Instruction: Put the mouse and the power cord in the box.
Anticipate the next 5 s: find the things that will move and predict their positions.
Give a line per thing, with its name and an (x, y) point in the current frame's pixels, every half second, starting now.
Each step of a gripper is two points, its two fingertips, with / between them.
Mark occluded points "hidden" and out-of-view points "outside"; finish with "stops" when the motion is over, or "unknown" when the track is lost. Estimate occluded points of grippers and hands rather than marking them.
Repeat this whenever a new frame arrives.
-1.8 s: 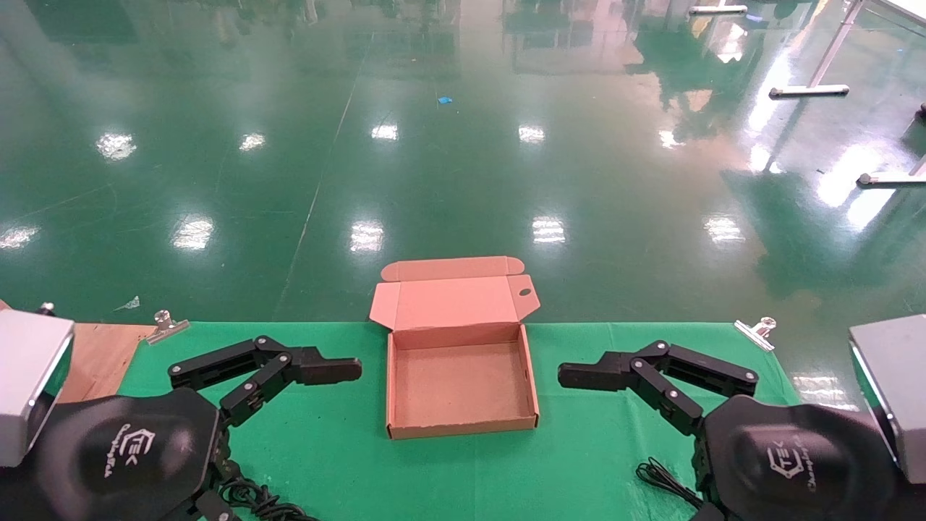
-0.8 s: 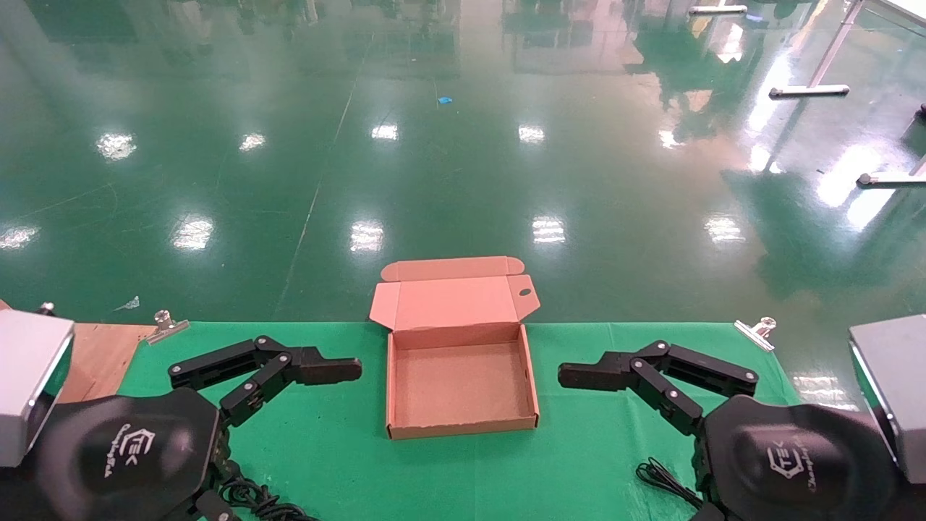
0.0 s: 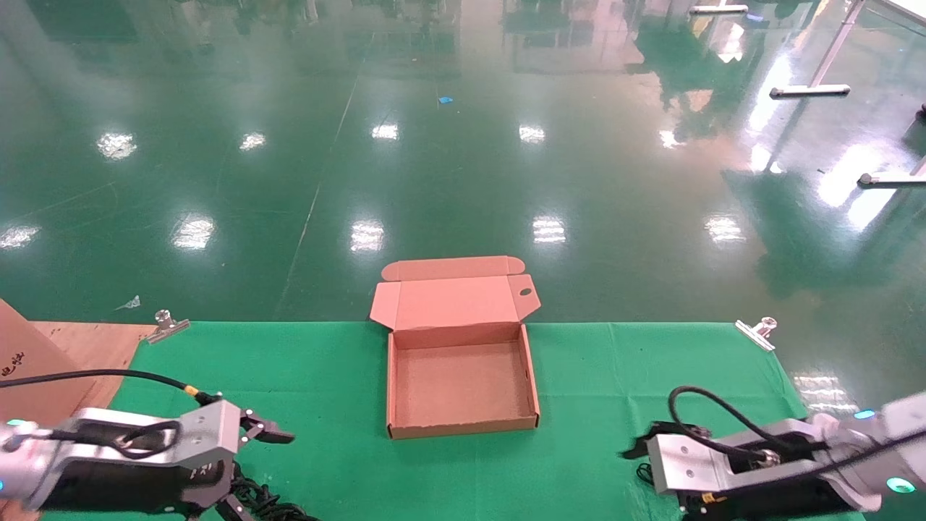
black wired mouse: (767, 502) (767, 502) (767, 502) (767, 502) (767, 502) (704, 479) (625, 449) (547, 420) (507, 316) (520, 303) (525, 357)
bundled black power cord: (268, 507) (268, 507) (268, 507) (270, 507) (273, 508) (276, 474) (280, 431) (284, 388) (347, 264) (393, 215) (434, 290)
robot's left gripper: outside/(287, 452) outside/(271, 467) outside/(280, 485) outside/(277, 489) outside/(268, 493) (256, 517)/(260, 498) (264, 500)/(266, 495) (286, 390)/(287, 387) (346, 249)/(347, 246) (381, 227)/(382, 224) (426, 279)/(427, 276)
robot's right gripper: outside/(627, 474) outside/(689, 468) outside/(701, 475) (712, 516)/(700, 460) (702, 508)/(694, 469) (698, 508)/(694, 493) (674, 476)/(673, 472) (602, 374)/(601, 371) (526, 246)/(526, 242) (520, 243)/(520, 239) (552, 286)/(551, 282)

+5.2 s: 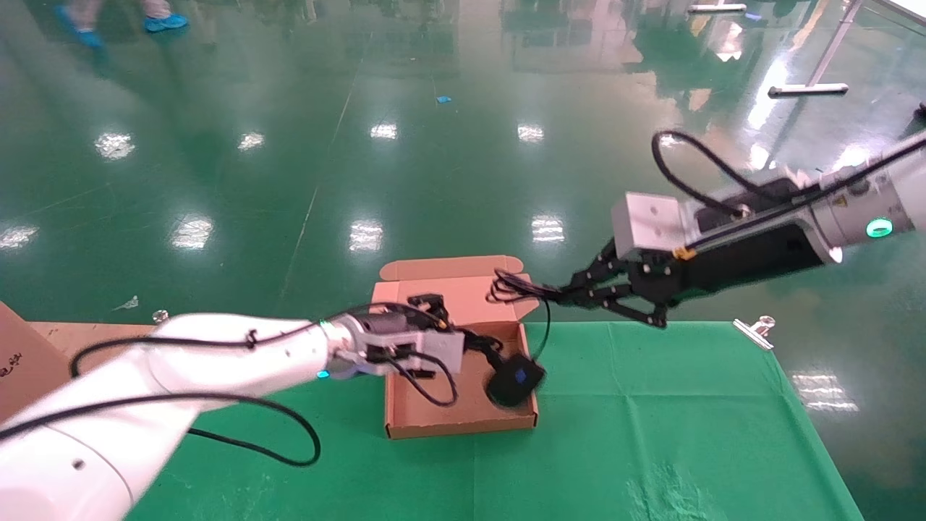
black wired mouse: (515, 381) (540, 359) (532, 400) (527, 390) (473, 388) (440, 377) (441, 377) (448, 380) stops
bundled black power cord: (453, 340) (456, 347) (459, 341) (458, 363) stops
robot's left gripper: (439, 317)/(440, 315) (445, 339)/(445, 336) (445, 342)/(447, 334) (433, 340)/(438, 313) (361, 330)/(367, 284) (285, 341)/(285, 287) (269, 341)/(266, 287) (270, 340)/(267, 287) (305, 349)/(297, 295) (352, 361)/(336, 301) (373, 379)/(354, 308)
robot's right gripper: (561, 304)/(560, 300) (563, 325)/(563, 322) (558, 333)/(557, 329) (538, 332)/(538, 328) (489, 343)/(489, 340) (450, 337)/(450, 334) (470, 367)/(470, 364) (472, 368)/(471, 361) (460, 398)/(462, 371) (454, 422)/(467, 369) (477, 436)/(496, 363)

